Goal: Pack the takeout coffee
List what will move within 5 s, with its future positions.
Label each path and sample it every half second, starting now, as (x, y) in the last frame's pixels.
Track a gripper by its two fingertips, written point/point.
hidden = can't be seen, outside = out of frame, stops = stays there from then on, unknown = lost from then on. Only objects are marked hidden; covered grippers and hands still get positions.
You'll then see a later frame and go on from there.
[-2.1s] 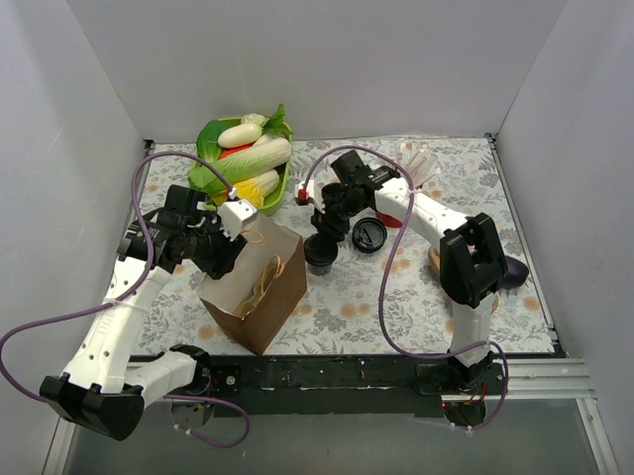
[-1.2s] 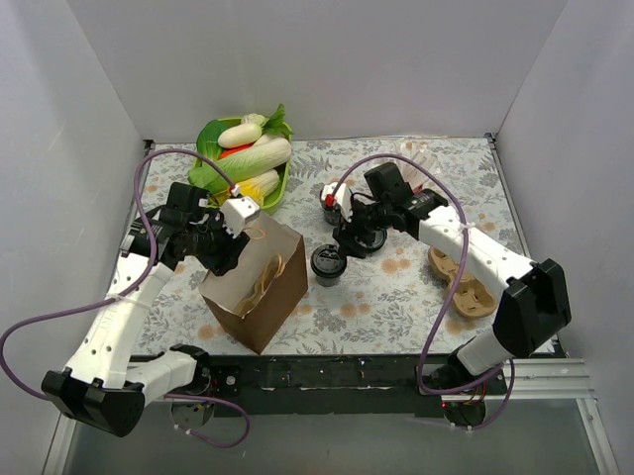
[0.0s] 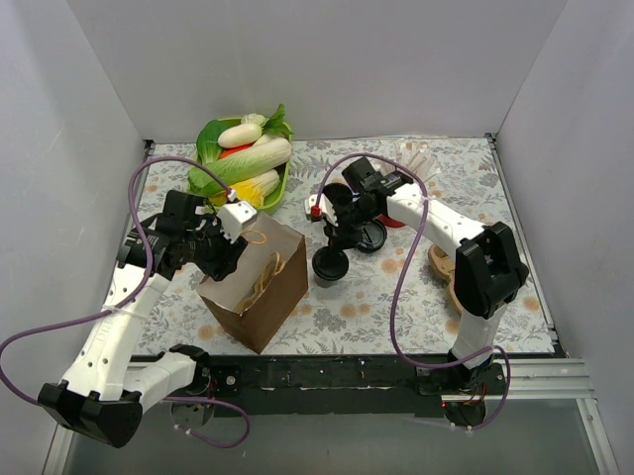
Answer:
brown paper bag: (255, 284) (255, 284) (253, 282) (252, 280) (247, 277) stops
black coffee cup with lid: (329, 266) (325, 268) (325, 268) (325, 268) (325, 268) (325, 270) (325, 272) (323, 270) (322, 269) (326, 241) (332, 210)
robot's left gripper: (224, 256)/(236, 268) (224, 256)/(236, 268) (217, 258)/(230, 270) (210, 259)/(224, 270) (209, 261)/(223, 272) (208, 263)/(223, 274) (209, 263)/(223, 275) (209, 259)/(230, 275) (221, 225)/(246, 244) (241, 211)/(262, 232) (272, 163)/(277, 203)
robot's right gripper: (330, 252)/(329, 246) (325, 262)/(318, 249) (333, 256)/(343, 226) (323, 265)/(338, 242) (319, 270)/(336, 247) (316, 268)/(333, 244) (320, 263)/(335, 239) (327, 278)/(329, 247) (327, 280)/(325, 250) (331, 272)/(332, 250) (338, 228)/(335, 206)

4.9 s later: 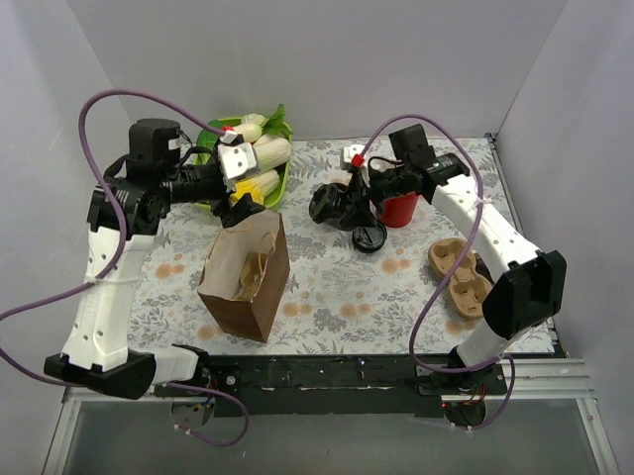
black coffee cup with lid: (333, 206) (329, 220) (327, 217) (326, 223) (326, 223) (326, 223) (326, 223) (326, 226) (326, 227) (325, 224) (276, 189)
robot's left gripper: (255, 170)/(267, 207) (306, 181)/(299, 223) (319, 192)/(309, 237) (321, 193)/(310, 238) (322, 199)/(308, 242) (321, 200)/(307, 242) (322, 200)/(307, 244) (318, 202)/(304, 243) (316, 204)/(307, 243) (315, 204)/(308, 240) (286, 180)/(295, 215)
robot's right gripper: (340, 224)/(340, 203) (339, 237)/(334, 219) (338, 233)/(332, 213) (337, 239)/(330, 218) (336, 238)/(329, 218) (336, 238)/(329, 219) (335, 239)/(329, 220) (335, 240)/(328, 221) (335, 240)/(328, 221) (334, 238)/(329, 219) (345, 190)/(347, 164)

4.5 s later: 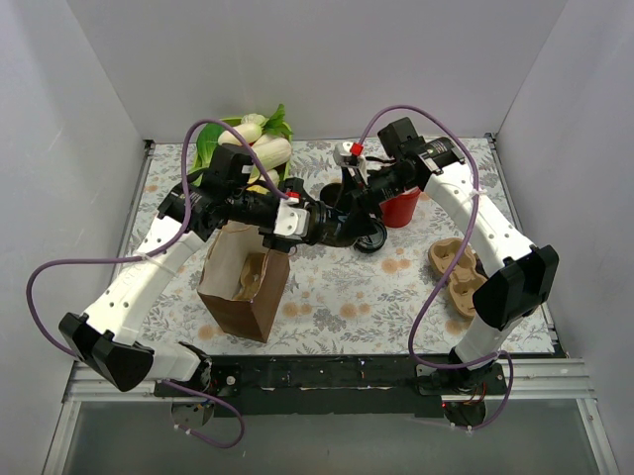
brown paper bag: (246, 276) (246, 272) (247, 269) (248, 265) (294, 262) (305, 264) stops
black coffee cup with lid: (326, 225) (276, 190) (227, 154) (177, 119) (195, 121) (207, 125) (218, 128) (225, 143) (233, 161) (251, 184) (268, 208)
robot's left gripper: (315, 204)/(308, 240) (287, 180)/(295, 216) (173, 141)/(210, 156) (145, 134)/(185, 137) (165, 133)/(203, 138) (180, 129)/(216, 136) (192, 134)/(226, 142) (198, 148)/(231, 157) (209, 164)/(239, 176) (233, 171)/(254, 195) (236, 197)/(251, 231)
robot's right gripper: (334, 238)/(329, 219) (345, 189)/(347, 164) (279, 199)/(279, 177) (264, 203)/(265, 201) (321, 199)/(321, 199) (326, 208)/(337, 180) (313, 208)/(304, 172) (305, 220)/(295, 194) (307, 226)/(302, 217) (319, 230)/(319, 230) (316, 226)/(316, 226)

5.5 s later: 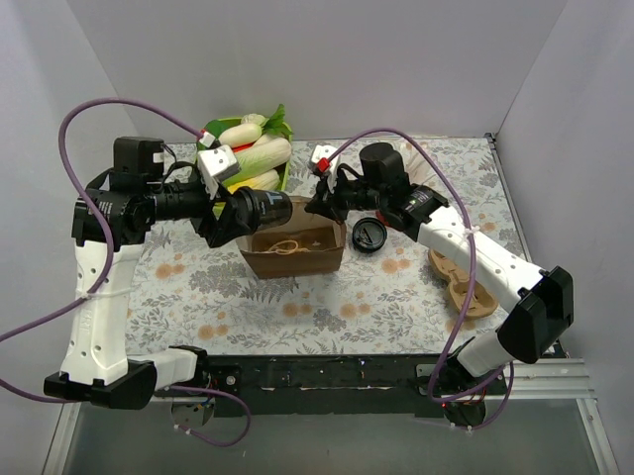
brown paper bag: (292, 240) (283, 238) (283, 239) (284, 242) (285, 244) (285, 246) (285, 248) (285, 252) (286, 253) stops
black coffee cup with lid: (263, 210) (260, 221) (267, 226) (273, 231) (278, 237) hidden hidden hidden hidden hidden hidden
robot's left gripper: (235, 199)/(250, 228) (235, 206)/(247, 237) (251, 210)/(257, 243) (258, 228)/(266, 258) (264, 226)/(265, 259) (272, 233)/(271, 265) (269, 237)/(266, 269) (270, 235)/(264, 265) (258, 233)/(250, 264) (265, 233)/(259, 263) (266, 232)/(260, 261)
robot's right gripper: (305, 207)/(305, 207) (293, 210)/(293, 210) (297, 216)/(297, 216) (301, 219)/(301, 219) (300, 221)/(300, 221) (305, 218)/(305, 218) (304, 220)/(304, 220) (299, 227)/(299, 227) (302, 229)/(302, 229) (308, 236)/(308, 236) (308, 231)/(308, 231)

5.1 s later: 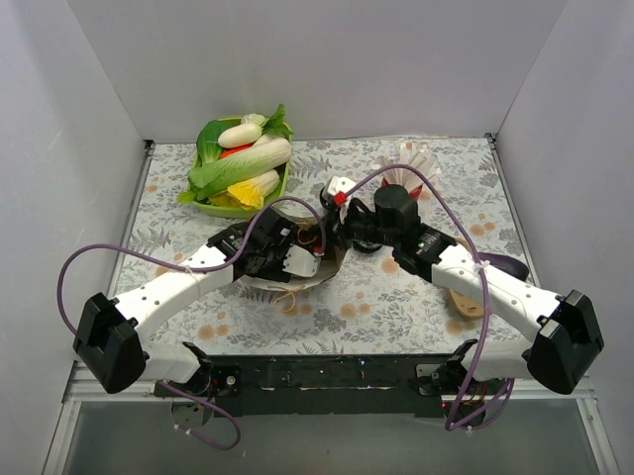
brown paper bag: (290, 253) (290, 249) (290, 246) (289, 249) (287, 247) (284, 247) (283, 248) (283, 243) (283, 234) (284, 226) (285, 220)
robot's left gripper: (267, 230)/(262, 259) (267, 227)/(264, 256) (263, 223)/(266, 252) (255, 228)/(259, 257) (252, 226)/(257, 255) (250, 226)/(256, 255) (247, 228)/(254, 256) (247, 225)/(253, 253) (249, 221)/(255, 248) (250, 215)/(258, 242) (252, 214)/(260, 241)
robot's right gripper: (308, 228)/(308, 228) (308, 223)/(308, 223) (308, 219)/(308, 219) (306, 224)/(306, 224) (303, 223)/(304, 222) (312, 225)/(321, 206) (326, 249)/(332, 229) (326, 249)/(332, 230) (326, 248)/(331, 229) stops

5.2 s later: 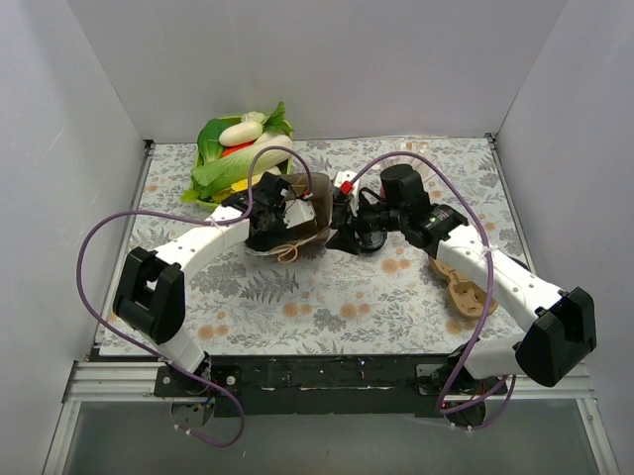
brown paper bag: (286, 218) (285, 213) (283, 213) (279, 221) (277, 224) (285, 206) (287, 204) (284, 207) (280, 205) stops
robot's left gripper: (253, 215)/(263, 240) (254, 216)/(267, 241) (257, 210)/(275, 239) (265, 203)/(285, 230) (275, 187)/(297, 213) (290, 161)/(314, 186) (294, 165)/(318, 188) (289, 172)/(314, 192) (288, 170)/(312, 183) (299, 166)/(313, 173) (312, 168)/(317, 170)
robot's right gripper: (325, 244)/(330, 226) (323, 237)/(327, 215) (325, 235)/(326, 209) (321, 232)/(321, 206) (322, 207)/(327, 182) (366, 153)/(378, 137) (389, 149)/(402, 137) (392, 158)/(401, 150) (395, 154)/(395, 154) (394, 150)/(394, 150) (396, 136)/(396, 136)

